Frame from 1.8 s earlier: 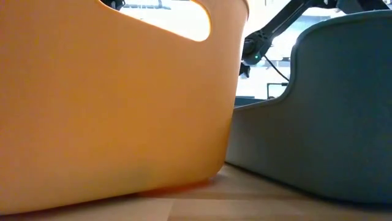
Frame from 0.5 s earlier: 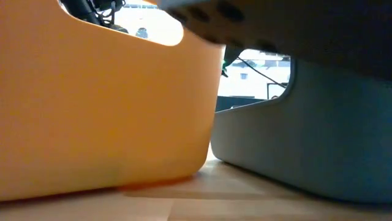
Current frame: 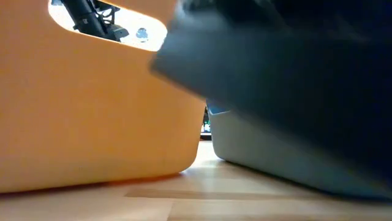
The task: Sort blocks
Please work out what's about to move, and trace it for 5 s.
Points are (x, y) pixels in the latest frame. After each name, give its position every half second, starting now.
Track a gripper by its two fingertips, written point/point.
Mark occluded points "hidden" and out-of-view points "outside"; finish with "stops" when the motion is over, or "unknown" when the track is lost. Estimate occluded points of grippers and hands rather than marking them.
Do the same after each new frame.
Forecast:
blue block: hidden (193, 139) (200, 139) (208, 139) (209, 139) (209, 139) (210, 139) (212, 139) (212, 132) (211, 112) (210, 93)
left gripper: (119, 101)/(135, 98) (119, 101)/(135, 98) (119, 101)/(135, 97) (119, 100)/(135, 97) (119, 99)/(135, 96) (119, 99)/(135, 96) (119, 99)/(135, 96) (119, 99)/(135, 96) (122, 97)/(136, 93) (127, 91)/(141, 86) (132, 84)/(145, 78)
right gripper: (191, 130)/(201, 133) (187, 133)/(195, 135) (193, 131)/(203, 133) (202, 129)/(213, 131) (200, 117)/(213, 122) (197, 116)/(208, 122) (204, 128)/(217, 130) (205, 132)/(216, 134) (206, 128)/(216, 129) (207, 111)/(217, 112) (208, 94)/(217, 95)

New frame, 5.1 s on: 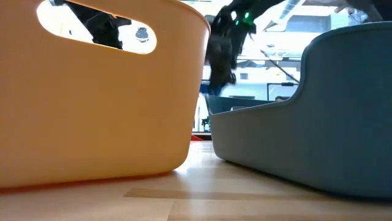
blue block: (209, 89) hidden (195, 6) (196, 3) hidden hidden hidden hidden hidden hidden hidden
left gripper: (134, 83)/(146, 77) (178, 29)/(183, 20) (188, 15)/(192, 5) (190, 8)/(194, 0) (183, 9)/(187, 1) (166, 38)/(172, 28) (135, 72)/(150, 65) (112, 101)/(131, 99) (124, 113)/(141, 113) (152, 116)/(168, 116) (181, 119)/(194, 120)
right gripper: (208, 91)/(217, 92) (193, 23)/(201, 26) (190, 8)/(199, 13) (189, 1)/(197, 8) (190, 0)/(199, 7) (204, 2)/(207, 23) (216, 17)/(218, 40) (215, 27)/(219, 48) (215, 29)/(219, 49) (219, 29)/(224, 48) (223, 29)/(228, 47)

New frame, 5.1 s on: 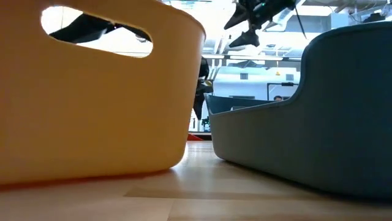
gray plastic basket: (322, 126) (322, 126) (322, 126) (322, 126) (322, 126) (322, 126) (322, 126) (322, 126) (331, 130) (336, 132) (337, 132)
left gripper: (186, 119)/(200, 120) (179, 117)/(191, 118) (173, 106)/(185, 106) (167, 92)/(180, 92) (151, 99)/(166, 99) (147, 101)/(162, 101) (147, 101)/(162, 101) (147, 101)/(162, 101) (147, 101)/(162, 101) (147, 101)/(162, 101) (149, 90)/(164, 88)
right gripper: (224, 29)/(229, 47) (225, 26)/(231, 45) (225, 50)/(231, 64) (224, 79)/(231, 89) (202, 101)/(209, 107) (189, 112)/(194, 117) (186, 115)/(191, 122) (184, 118)/(188, 126) (185, 118)/(193, 127) (186, 114)/(195, 126) (184, 109)/(191, 120)

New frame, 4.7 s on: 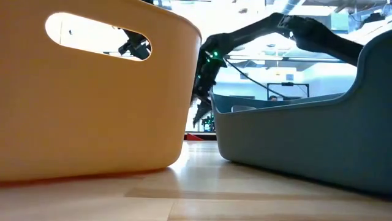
gray plastic basket: (337, 132) (337, 132) (337, 132) (337, 132) (336, 134) (330, 138) stops
left gripper: (147, 100)/(162, 100) (151, 83)/(165, 80) (152, 79)/(167, 75) (153, 83)/(168, 79) (153, 83)/(168, 79) (153, 83)/(168, 79) (153, 85)/(168, 80) (162, 107)/(176, 104) (186, 121)/(197, 118) (181, 120)/(192, 117) (176, 118)/(187, 117)
right gripper: (186, 112)/(194, 125) (183, 108)/(189, 118) (184, 114)/(190, 121) (186, 128)/(195, 130) (189, 130)/(196, 133) (190, 128)/(196, 131) (191, 99)/(197, 103) (207, 39)/(212, 44) (215, 23)/(219, 28) (212, 20)/(216, 25) (209, 17)/(213, 23)

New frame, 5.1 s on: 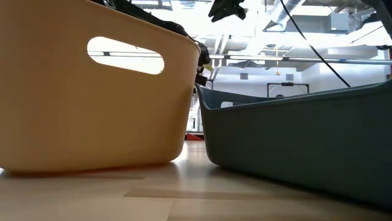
left gripper: (175, 118)/(186, 117) (178, 129)/(186, 128) (178, 130)/(186, 129) (181, 132)/(190, 132) (184, 128)/(195, 127) (182, 131)/(194, 131) (182, 135)/(193, 135) (183, 122)/(192, 122) (184, 125)/(190, 125) (184, 128)/(189, 129) (185, 118)/(192, 119)
right gripper: (208, 17)/(212, 22) (209, 15)/(213, 21) (211, 12)/(214, 18) (210, 10)/(213, 17) (209, 9)/(213, 15) (208, 8)/(212, 14) (208, 8)/(211, 14) (208, 9)/(212, 16) (210, 7)/(213, 13) (213, 3)/(217, 9) (219, 0)/(223, 5)

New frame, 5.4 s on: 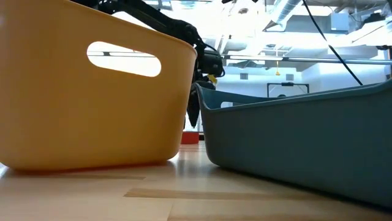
gray plastic basket: (328, 139) (328, 139) (328, 139) (328, 139) (328, 139) (323, 139) (318, 139) stops
red block: (189, 138) (189, 133) (189, 127) (218, 65) (253, 65) (258, 100) hidden hidden hidden hidden hidden
left gripper: (183, 130)/(194, 128) (184, 129)/(191, 125) (184, 128)/(188, 123) (214, 68)/(210, 65) (248, 71)/(238, 67) (260, 96)/(250, 89) (233, 52)/(225, 48) (170, 25)/(160, 23) (124, 43)/(111, 43) (99, 67)/(85, 67) (83, 83)/(67, 83)
right gripper: (219, 0)/(222, 3) outside outside outside outside outside outside (257, 22)/(260, 26) (271, 35)/(274, 38) (296, 58)/(298, 62) (312, 74)/(315, 78)

